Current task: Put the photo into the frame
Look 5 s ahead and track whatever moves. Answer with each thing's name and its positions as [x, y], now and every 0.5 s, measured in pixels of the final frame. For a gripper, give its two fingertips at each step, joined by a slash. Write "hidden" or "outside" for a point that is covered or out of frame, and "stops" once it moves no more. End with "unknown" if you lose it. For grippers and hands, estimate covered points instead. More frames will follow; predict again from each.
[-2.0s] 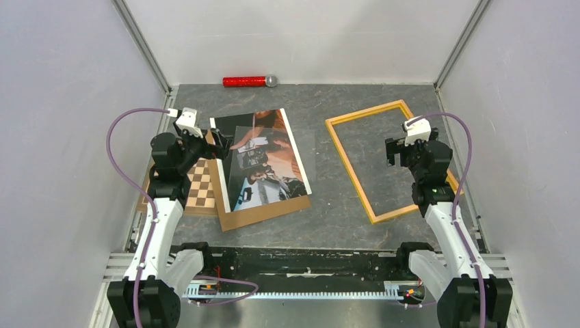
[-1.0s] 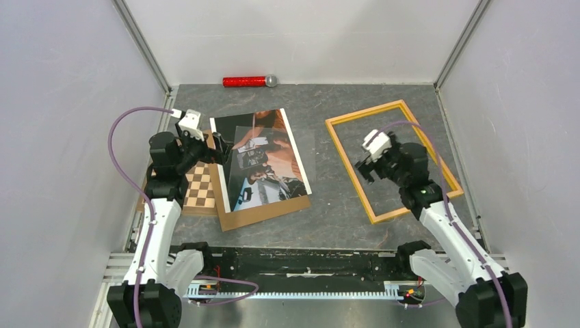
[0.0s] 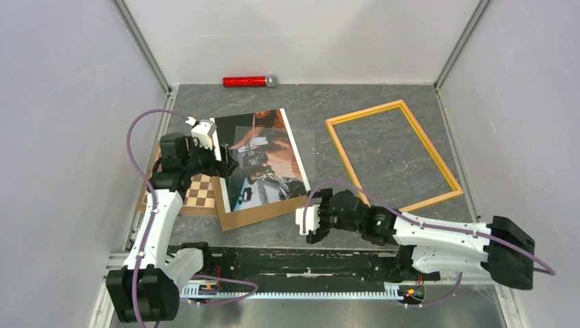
clear glass pane: [273, 161] [273, 161] [273, 161] [273, 161] [273, 161] [273, 166] [276, 160] [282, 154] stops
robot's left gripper: [216, 158]/[237, 163] [215, 158]/[236, 163] [214, 157]/[236, 163] [214, 154]/[236, 160] [214, 153]/[236, 159] [214, 155]/[235, 160] [220, 146]/[240, 147] [223, 155]/[240, 148] [232, 164]/[244, 150] [245, 162]/[253, 147] [256, 155]/[261, 144]
robot's right gripper: [306, 224]/[306, 195] [289, 244]/[285, 218] [284, 240]/[282, 220] [279, 237]/[278, 219] [281, 227]/[281, 220] [278, 215]/[278, 215] [285, 199]/[285, 199] [292, 187]/[292, 187] [293, 183]/[293, 183] stops

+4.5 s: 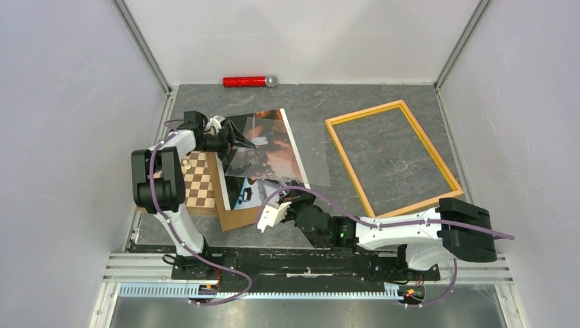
clear glass pane: [282, 151] [282, 150] [283, 150] [282, 150] [280, 150] [271, 143] [269, 142] [269, 141] [269, 138] [265, 134] [264, 134]
wooden picture frame: [391, 159] [391, 159] [391, 159] [391, 159] [391, 159] [391, 159] [391, 159] [391, 159] [386, 157] [375, 156] [364, 162]
robot's left gripper: [247, 162]/[255, 147] [256, 154]/[260, 144] [257, 149]/[259, 145] [257, 144]/[257, 144] [255, 144]/[255, 144] [252, 138]/[252, 138] [251, 138]/[251, 138] [250, 140]/[250, 140] [248, 132]/[248, 132] [242, 121]/[242, 121] [241, 123]/[241, 123]
robot's right gripper: [291, 180]/[291, 180] [290, 180]/[290, 180] [293, 182]/[293, 182] [295, 198]/[297, 191] [291, 212]/[295, 191] [311, 163]/[326, 148] [331, 175]/[346, 165] [342, 176]/[356, 168] [347, 173]/[351, 171] [329, 166]/[333, 166] [314, 171]/[325, 173]

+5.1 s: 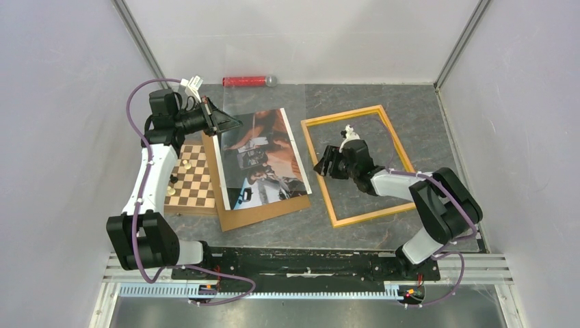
clear glass pane: [264, 134] [265, 135] [265, 137] [266, 137] [275, 139] [291, 141] [310, 143] [324, 144] [339, 147] [349, 151] [355, 155]
robot's left gripper: [241, 123]/[241, 123] [243, 127]/[243, 127] [242, 125]/[242, 125] [242, 125]/[242, 125] [250, 126]/[250, 126] [269, 130]/[269, 130] [292, 137]/[292, 137] [297, 130]/[297, 130] [313, 135]/[313, 135] [330, 138]/[330, 138] [334, 142]/[334, 142]
robot's right gripper: [315, 168]/[329, 169] [356, 147]/[374, 145] [389, 150]/[406, 148] [398, 156]/[411, 155] [402, 161]/[407, 162] [398, 172]/[403, 173] [396, 172]/[401, 173] [398, 171]/[402, 172] [396, 167]/[411, 171] [414, 159]/[429, 165] [414, 164]/[428, 169]

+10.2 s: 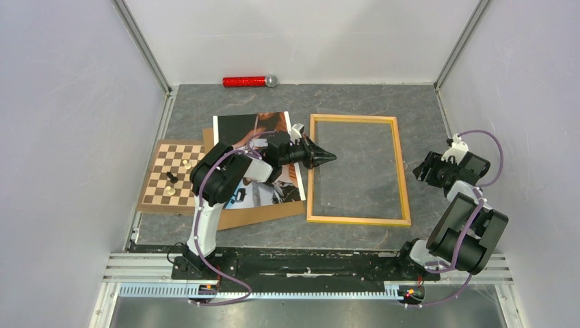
robot's left gripper: [336, 157]/[336, 157] [336, 157]/[336, 157] [339, 156]/[339, 156] [339, 162]/[339, 162] [338, 167]/[338, 167] [338, 172]/[338, 172] stops
robot's right gripper: [414, 170]/[428, 173] [413, 171]/[427, 175] [413, 172]/[427, 175] [411, 173]/[424, 176] [405, 175]/[418, 177] [405, 174]/[417, 176] [399, 173]/[412, 174] [393, 173]/[408, 171] [389, 164]/[405, 161] [383, 163]/[400, 160] [365, 161]/[380, 155]

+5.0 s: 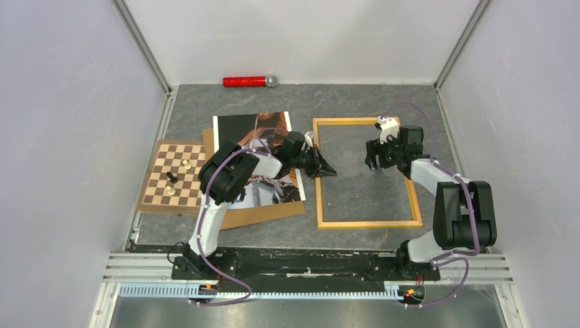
robot's left gripper: [336, 173]/[336, 173] [336, 173]/[336, 173] [336, 173]/[336, 173] [335, 175]/[340, 171] [327, 176]/[335, 172] [319, 171]/[328, 168] [307, 163]/[316, 160] [282, 136]/[293, 134] [255, 122]/[271, 121] [230, 127]/[251, 130] [217, 161]/[240, 165]
robot's right gripper: [365, 161]/[381, 155] [350, 166]/[364, 157] [348, 169]/[361, 160] [349, 168]/[362, 160] [350, 168]/[363, 160] [350, 168]/[363, 159] [350, 168]/[364, 159] [359, 149]/[380, 139] [364, 147]/[387, 138] [355, 146]/[376, 133] [306, 166]/[319, 144]

